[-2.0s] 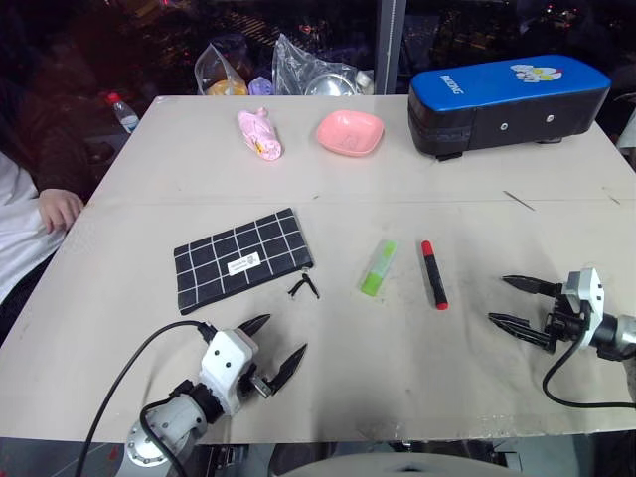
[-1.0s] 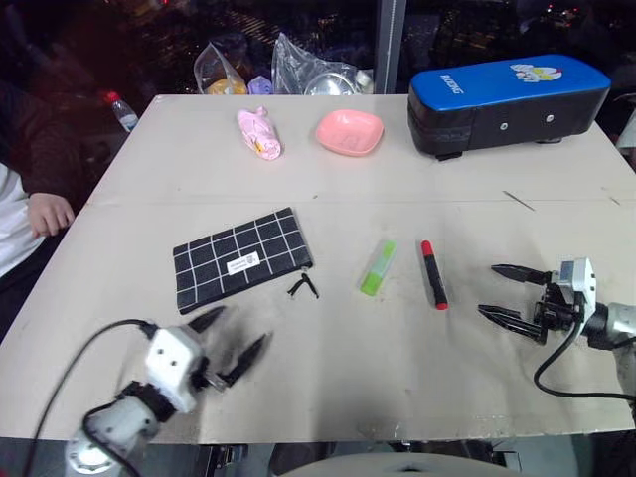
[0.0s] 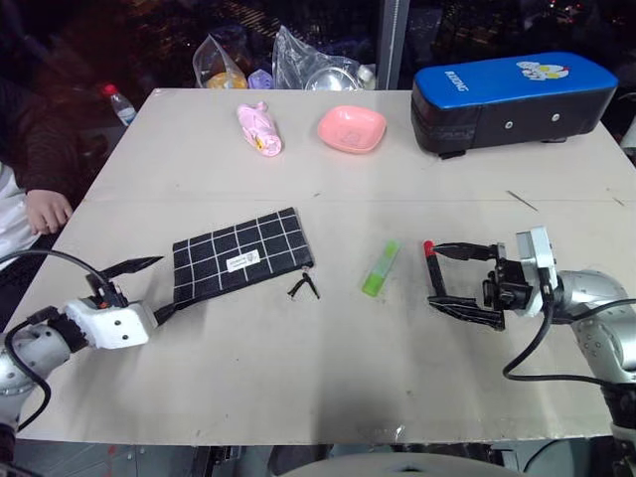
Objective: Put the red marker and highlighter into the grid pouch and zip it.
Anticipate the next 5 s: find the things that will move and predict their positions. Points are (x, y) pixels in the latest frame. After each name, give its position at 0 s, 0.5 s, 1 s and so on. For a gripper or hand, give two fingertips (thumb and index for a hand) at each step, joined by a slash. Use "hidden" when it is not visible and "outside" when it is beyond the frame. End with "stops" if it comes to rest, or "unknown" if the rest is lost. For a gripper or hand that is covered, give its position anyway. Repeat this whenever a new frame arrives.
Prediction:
black grid pouch: (242, 260) (262, 247) (281, 235) (296, 223) (309, 212) (316, 204) (329, 203) (350, 207) (368, 209) (371, 210) (373, 212)
left gripper: (164, 256)/(196, 299) (197, 243)/(226, 286) (231, 230)/(255, 272) (264, 232)/(275, 252) (290, 230)/(292, 236) (298, 223)/(300, 228) (302, 224)/(304, 228) (316, 221)/(318, 224) (326, 221)/(328, 224) (328, 219)/(332, 225) (331, 218)/(339, 231)
right gripper: (432, 247)/(427, 299) (437, 243)/(430, 295) (442, 240)/(432, 291) (443, 240)/(430, 290) (443, 238)/(428, 289) (444, 238)/(429, 288) (443, 238)/(428, 287) (438, 208)/(416, 252) (440, 171)/(411, 208) (442, 184)/(414, 209) (434, 191)/(416, 208)
human hand on the left: outside outside (6, 212)/(11, 222) (7, 216)/(16, 225) (7, 217)/(19, 226) (10, 215)/(25, 224) (7, 213)/(25, 221) (5, 223)/(17, 229) (5, 223)/(17, 230) stops
human hand on the right: (33, 233)/(44, 233) (23, 230)/(30, 232) (13, 227)/(17, 231) (19, 227)/(22, 232) (22, 228)/(24, 233) (29, 228)/(32, 233) (30, 228)/(33, 234) (20, 234)/(26, 238) stops

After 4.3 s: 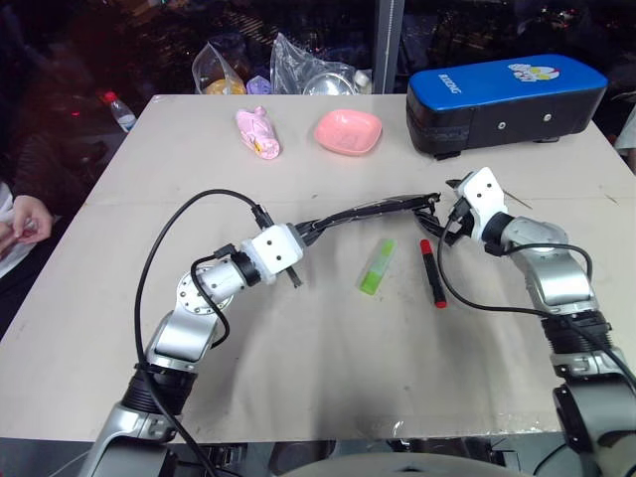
black grid pouch: (371, 209) (372, 211) (374, 213) (374, 216) (374, 216) (374, 216) (376, 215) (380, 213) (383, 210) (383, 207) (388, 209)
left gripper: (327, 220)/(329, 223) (330, 218)/(336, 228) (333, 217)/(344, 234) (335, 224)/(353, 245) (344, 224)/(356, 239) (352, 224)/(359, 232) (357, 221)/(360, 224) (355, 213)/(358, 216) (353, 209)/(356, 212) (350, 206)/(353, 209) (357, 210)/(360, 213)
right gripper: (445, 182)/(413, 210) (437, 188)/(415, 208) (429, 195)/(417, 207) (420, 201)/(416, 207) (416, 206)/(413, 211) (412, 211)/(409, 216) (403, 220)/(400, 223) (386, 219)/(384, 223) (364, 216)/(362, 220) (350, 217)/(347, 223) (393, 209)/(383, 224)

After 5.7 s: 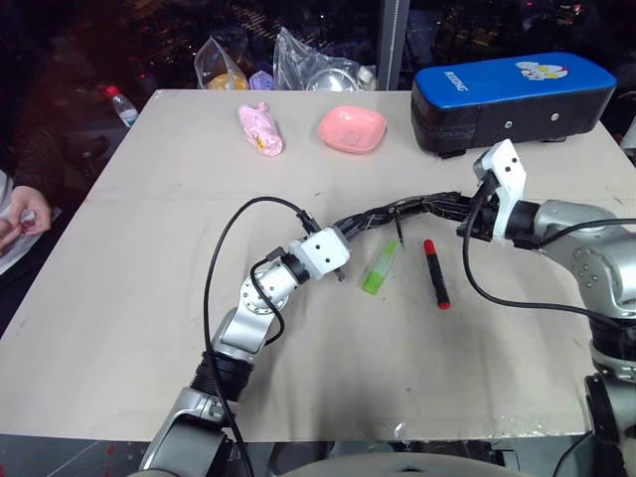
black grid pouch: (396, 211) (378, 206) (379, 206) (382, 208) (380, 212) (375, 212) (369, 209) (361, 203) (362, 203) (365, 205) (380, 212)
red and black marker: (434, 274) (434, 274) (434, 274) (434, 274) (434, 274) (434, 274) (434, 274) (434, 274) (437, 273) (445, 261) (428, 227)
left gripper: (367, 215)/(370, 218) (366, 216)/(369, 219) (363, 216)/(366, 219) (369, 218)/(372, 222) (374, 222)/(377, 226) (375, 222)/(378, 226) (369, 218)/(372, 222) (350, 213)/(353, 216) (350, 213)/(353, 216) (350, 215)/(353, 218) (358, 220)/(361, 224)
right gripper: (423, 201)/(421, 206) (409, 206)/(407, 210) (428, 201)/(426, 205) (403, 201)/(401, 206) (379, 205)/(375, 217) (371, 202)/(362, 229) (378, 204)/(365, 237) (433, 229)/(410, 267) (452, 285)/(427, 298) (458, 271)/(454, 279) (443, 223)/(442, 232)
human hand on the left: (8, 221)/(22, 228) (5, 224)/(18, 230) (5, 225)/(17, 231) (6, 222)/(18, 229) (5, 224)/(17, 230) (5, 224)/(17, 230) (5, 224)/(16, 230) (1, 233)/(4, 240) outside outside (13, 218)/(25, 223)
human hand on the right: (13, 225)/(25, 232) (9, 227)/(20, 234) (8, 228)/(19, 235) (10, 226)/(21, 233) (9, 227)/(20, 234) (9, 227)/(20, 234) (9, 226)/(18, 234) (0, 237)/(5, 248) (0, 249)/(4, 261) (3, 239)/(7, 250) (13, 224)/(23, 233)

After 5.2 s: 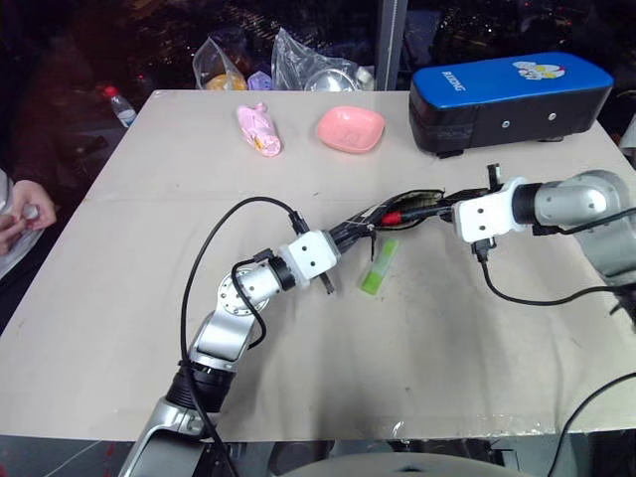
black grid pouch: (386, 215) (390, 211) (373, 202) (351, 199) (332, 202) (334, 199) (356, 194) (372, 195) (379, 197) (381, 200) (383, 201)
green highlighter: (379, 267) (379, 267) (379, 267) (376, 267) (375, 265) (397, 247) (415, 192) (404, 175) (399, 184) hidden hidden
left gripper: (362, 223)/(364, 227) (365, 221)/(367, 225) (347, 209)/(349, 213) (323, 203)/(326, 207) (305, 206)/(308, 210) (311, 206)/(313, 210) (336, 204)/(338, 208) (350, 206)/(352, 210) (355, 206)/(357, 210) stops
right gripper: (437, 204)/(437, 213) (392, 202)/(388, 222) (386, 220)/(390, 262) (373, 242)/(387, 285) (364, 250)/(381, 282) (395, 238)/(400, 256) (411, 183)/(414, 202) (399, 168)/(402, 185) (379, 188)/(384, 204) (390, 196)/(387, 207) (395, 215)/(378, 238)

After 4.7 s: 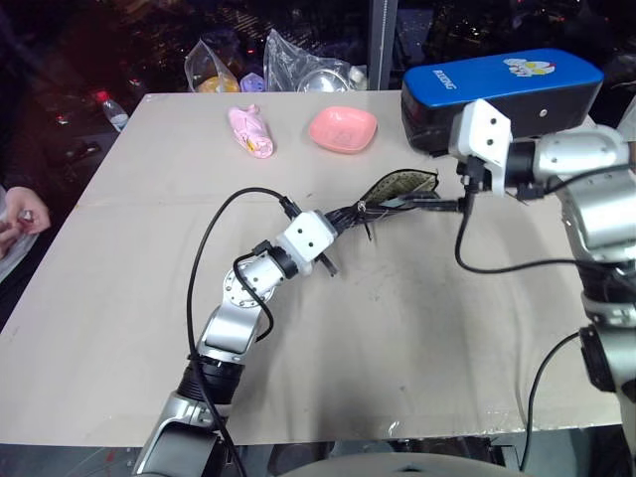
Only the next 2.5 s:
right gripper: (407, 194)/(399, 203) (387, 230)/(365, 261) (354, 221)/(352, 226) (380, 212)/(378, 217) (426, 204)/(413, 213) (472, 197)/(449, 210)

